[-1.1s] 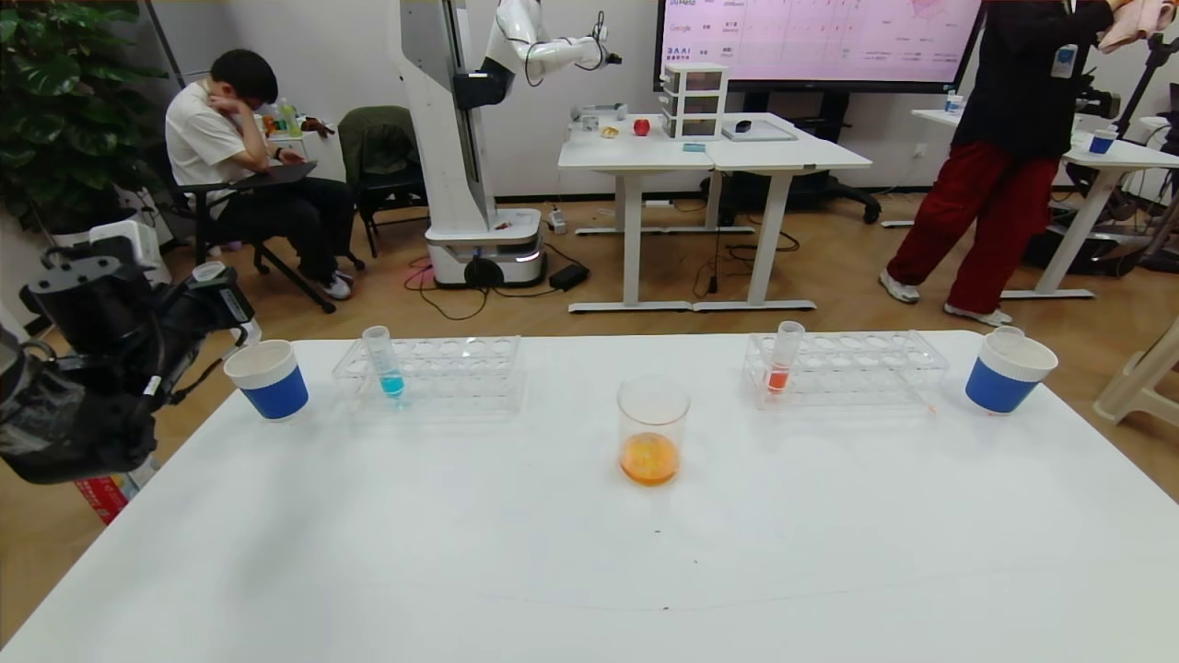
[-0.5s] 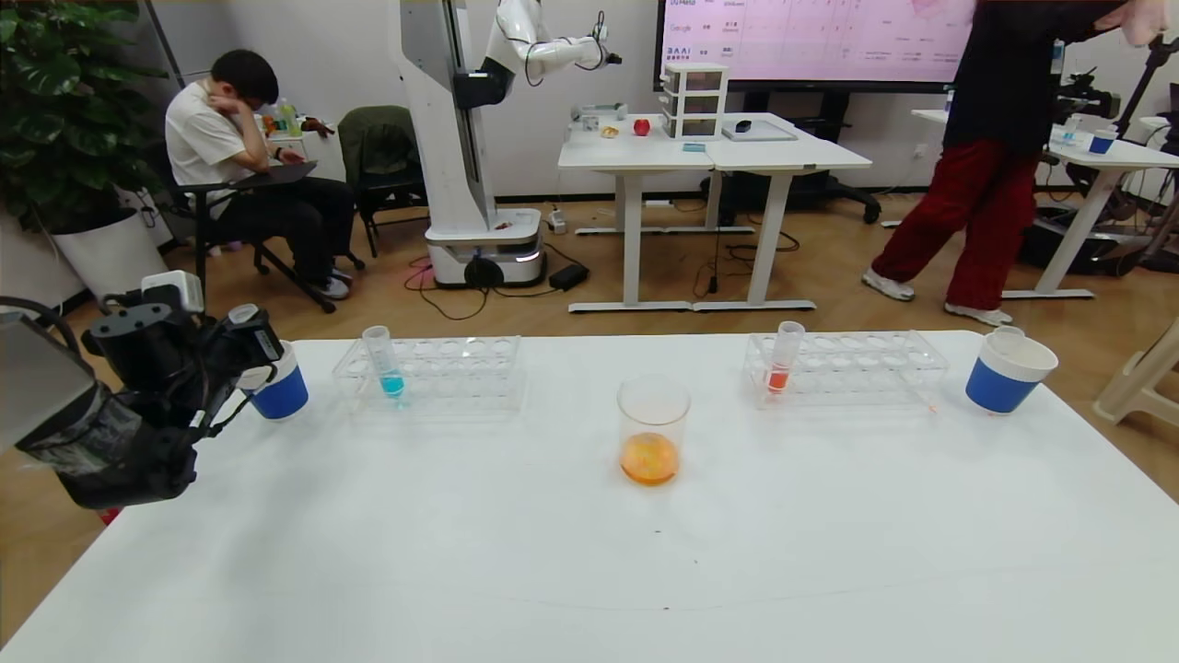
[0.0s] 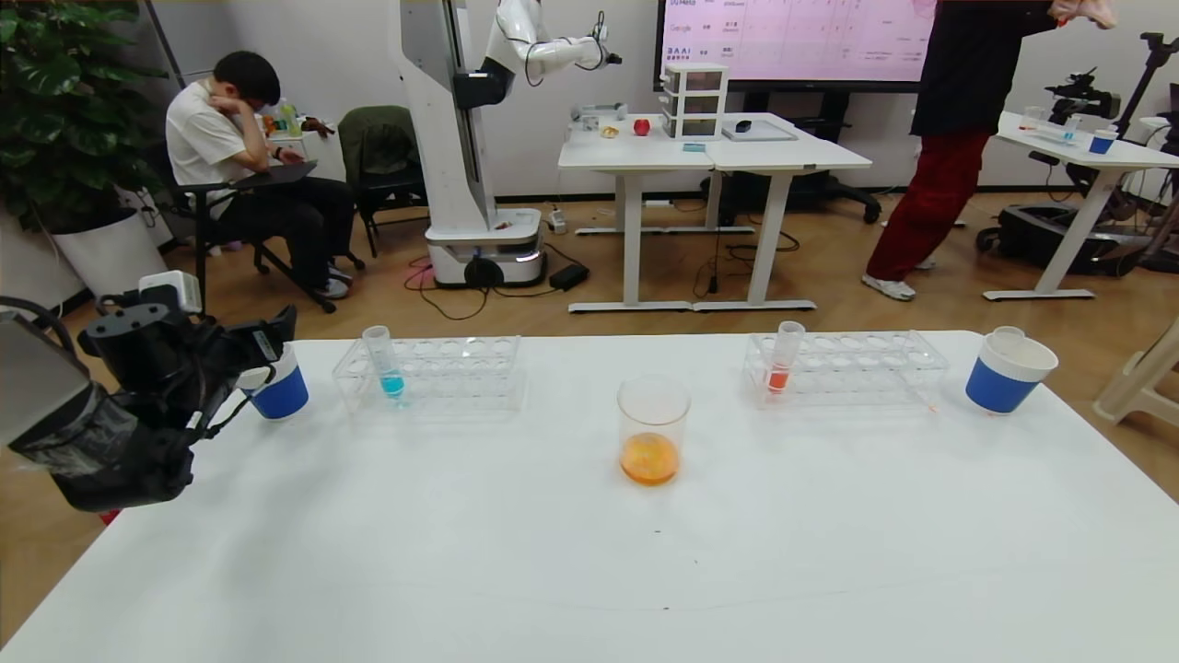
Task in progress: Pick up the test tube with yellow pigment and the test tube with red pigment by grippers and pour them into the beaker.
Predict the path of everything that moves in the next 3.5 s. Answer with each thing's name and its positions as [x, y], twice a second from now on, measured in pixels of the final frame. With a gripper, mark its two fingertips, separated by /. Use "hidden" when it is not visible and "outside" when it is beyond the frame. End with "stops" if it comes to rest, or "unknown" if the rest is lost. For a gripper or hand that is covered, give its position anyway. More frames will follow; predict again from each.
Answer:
robot's left gripper: [215, 326]/[292, 310] [295, 273]/[372, 264] [309, 206]/[400, 200] [97, 119]/[242, 122] outside outside outside outside

